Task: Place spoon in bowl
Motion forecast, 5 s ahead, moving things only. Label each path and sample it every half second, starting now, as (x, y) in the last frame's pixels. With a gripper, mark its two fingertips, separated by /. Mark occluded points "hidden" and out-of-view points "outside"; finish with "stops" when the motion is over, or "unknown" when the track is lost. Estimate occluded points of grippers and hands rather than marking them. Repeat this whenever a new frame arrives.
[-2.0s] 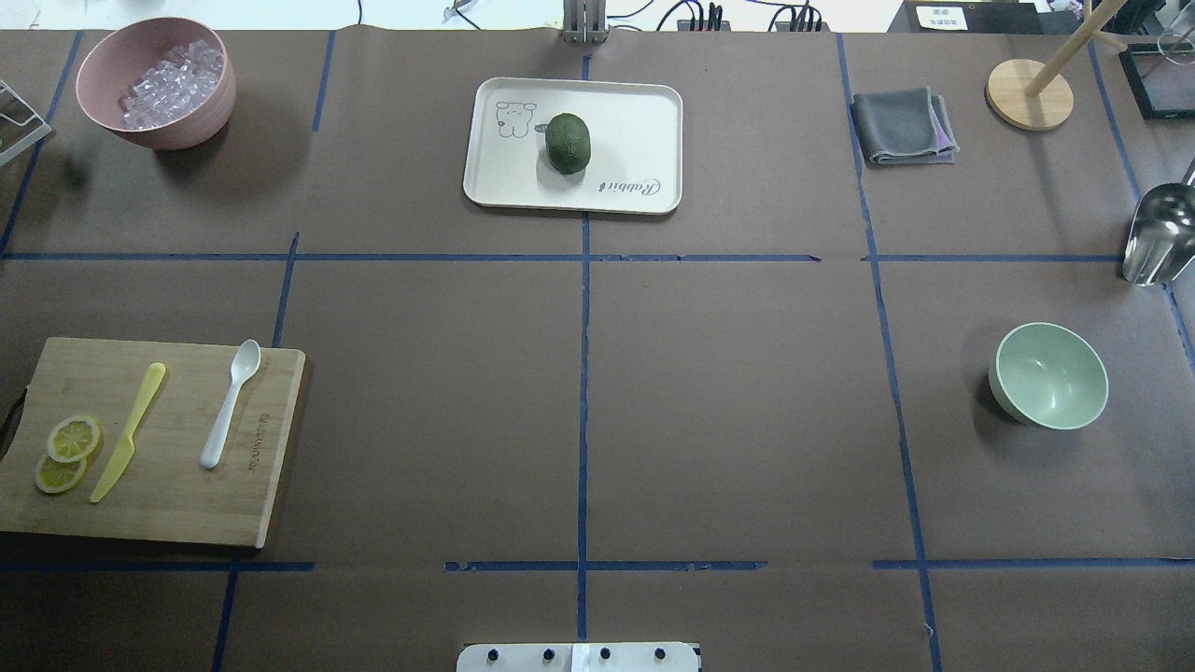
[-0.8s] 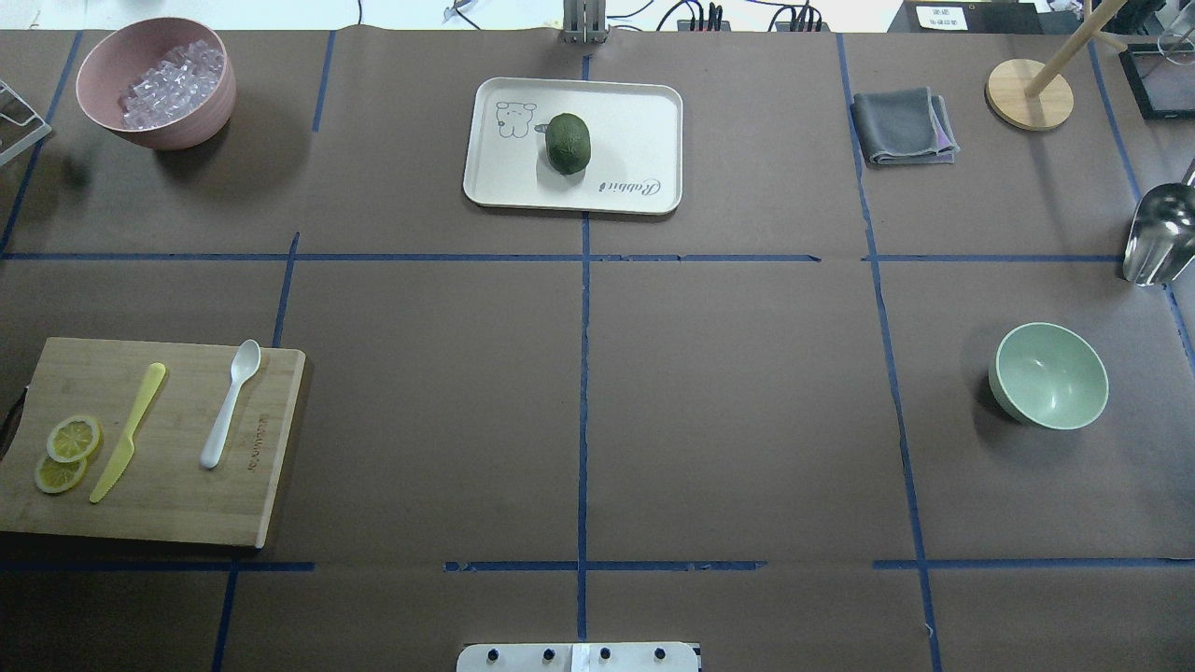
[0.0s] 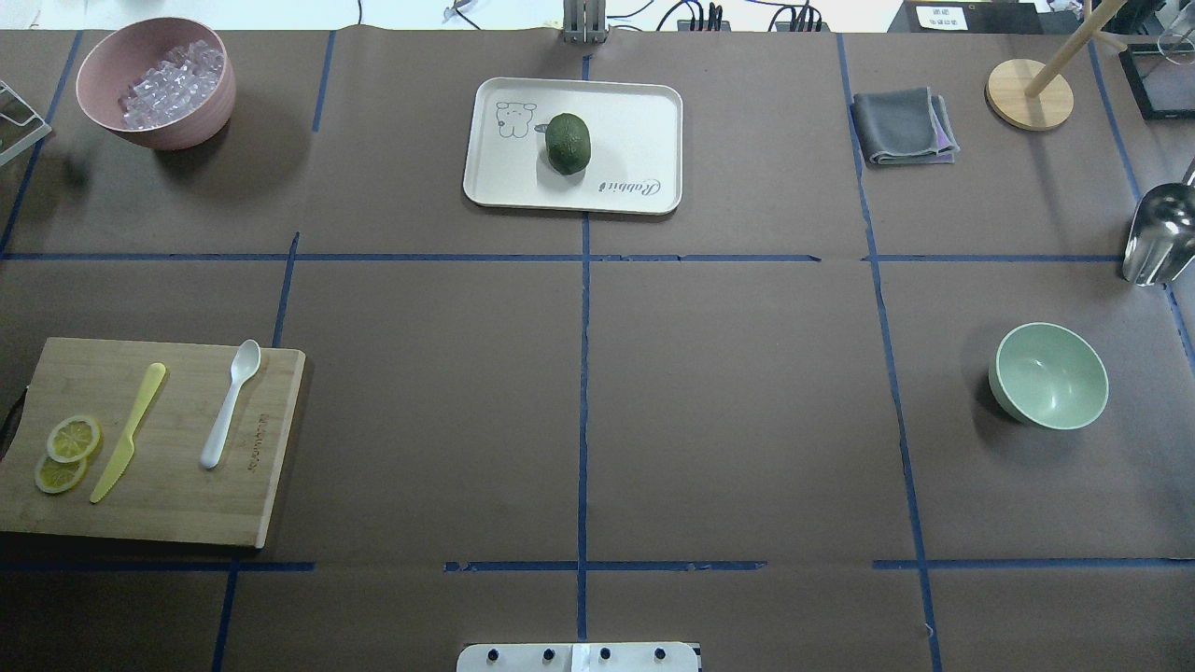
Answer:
green bowl: (1049, 375) (1049, 375) (1049, 375) (1046, 375) (1035, 374) (966, 350) (808, 355) (646, 369) (597, 370) (586, 370) (586, 371)
robot's right gripper: outside (1162, 319)/outside (1076, 350)/(1139, 351) (1059, 370)/(1112, 369) (1070, 373)/(1081, 372) (1024, 353)/(1027, 354) (856, 366)/(859, 366) (680, 393)/(683, 394) (642, 391)/(645, 392) (634, 389)/(638, 390) (616, 380)/(642, 390)

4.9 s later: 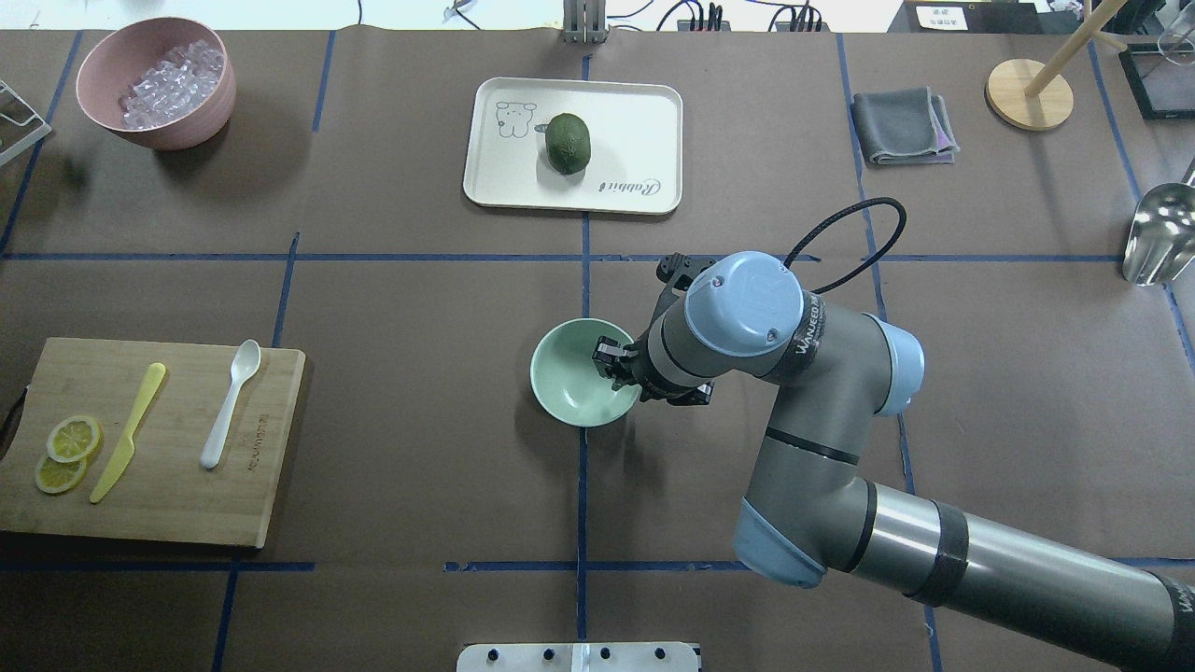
white spoon: (232, 401) (232, 401) (232, 401) (232, 401) (232, 401) (232, 401) (239, 400) (309, 384) (379, 368) (520, 360) (565, 365)
robot's left gripper: outside outside (84, 331)/(151, 338) (193, 369)/(257, 389) (200, 386)/(261, 406) (203, 391)/(257, 408) (222, 399)/(243, 405) (240, 395)/(251, 398) (363, 364)/(375, 366) (510, 360)/(522, 362) (564, 365)/(576, 367)
robot's right gripper: (619, 382)/(643, 391) (621, 341)/(678, 366) (745, 322)/(811, 351) (827, 320)/(895, 342) (840, 324)/(908, 343) (838, 324)/(906, 343) (839, 324)/(907, 343) (838, 323)/(906, 342) (855, 305)/(923, 323) (864, 295)/(932, 311) (865, 288)/(933, 302)

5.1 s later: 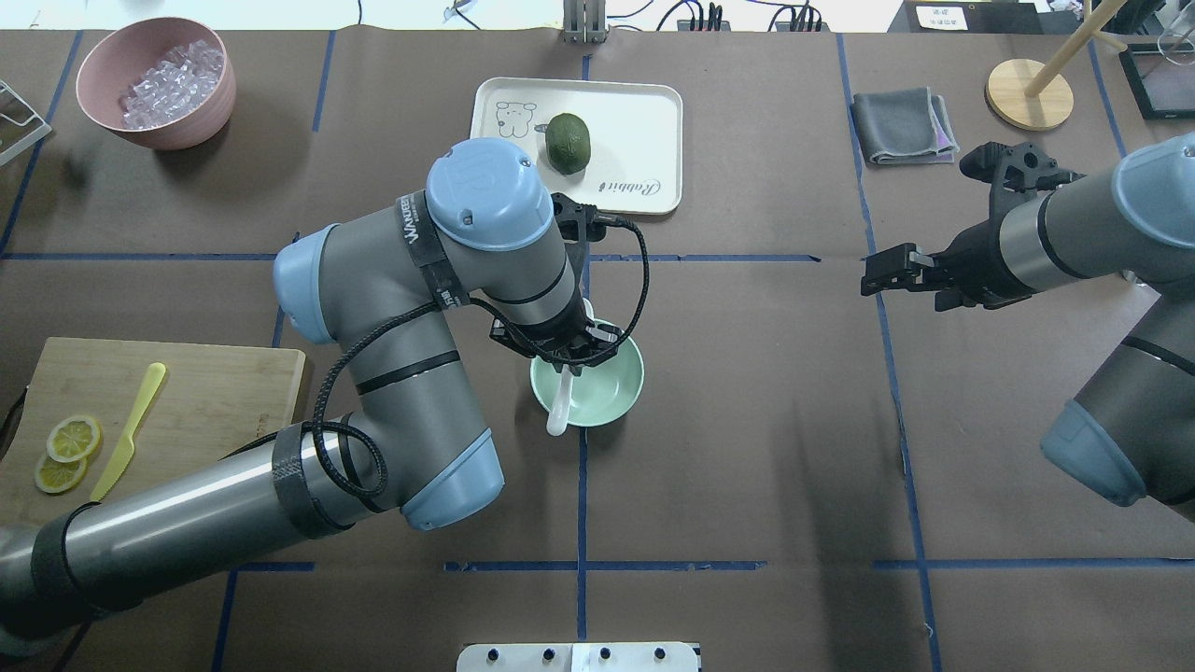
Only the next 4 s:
white spoon: (570, 366) (579, 394) stops
robot's left gripper: (565, 365)/(578, 367) (538, 346)/(604, 356) (381, 294)/(452, 308) (188, 252)/(256, 272) outside/(30, 244) outside outside outside outside
robot's right gripper: (864, 287)/(932, 301) (853, 273)/(921, 287) (865, 278)/(933, 295) (996, 272)/(1066, 286) (1141, 273)/outside outside outside stops

